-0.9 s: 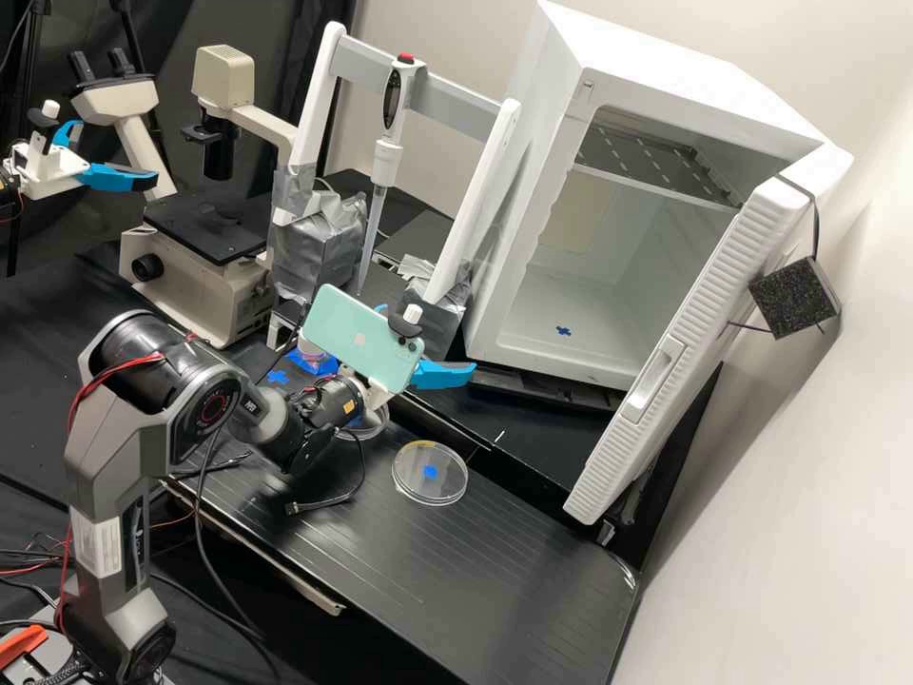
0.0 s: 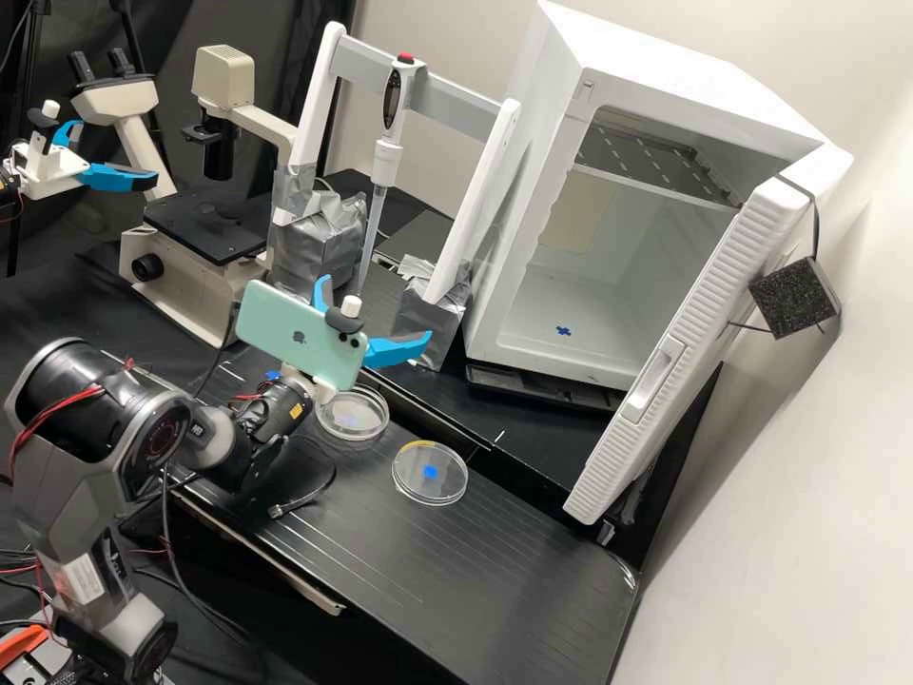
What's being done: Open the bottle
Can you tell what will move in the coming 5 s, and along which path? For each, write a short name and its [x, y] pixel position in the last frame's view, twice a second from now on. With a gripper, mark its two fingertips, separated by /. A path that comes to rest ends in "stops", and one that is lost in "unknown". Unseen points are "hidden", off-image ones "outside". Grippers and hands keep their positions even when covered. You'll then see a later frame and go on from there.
robot's right gripper: [427, 336]/[328, 279] [382, 340]/[278, 296] [335, 326]/[320, 320] [335, 326]/[320, 320] [332, 324]/[317, 319] [330, 323]/[315, 317] [330, 323]/[315, 318] [330, 323]/[315, 318] [330, 322]/[315, 316] [350, 309]/[334, 302] [318, 341]/[302, 335]

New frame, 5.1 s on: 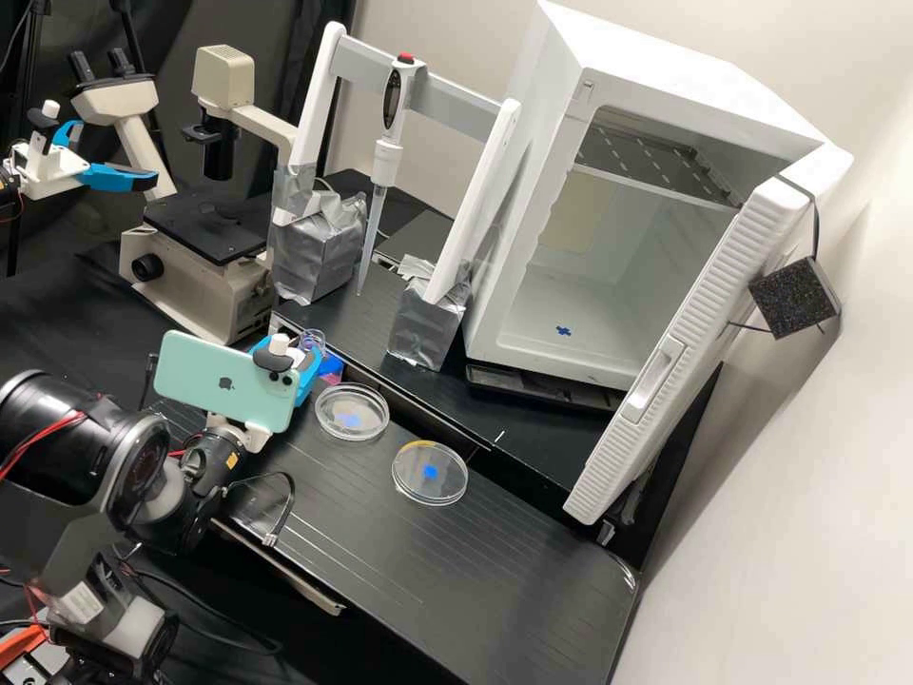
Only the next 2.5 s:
robot's right gripper: [312, 347]/[296, 340] [301, 354]/[285, 348] [346, 377]/[236, 334] [373, 347]/[256, 295] [413, 375]/[311, 308] [402, 380]/[302, 307]

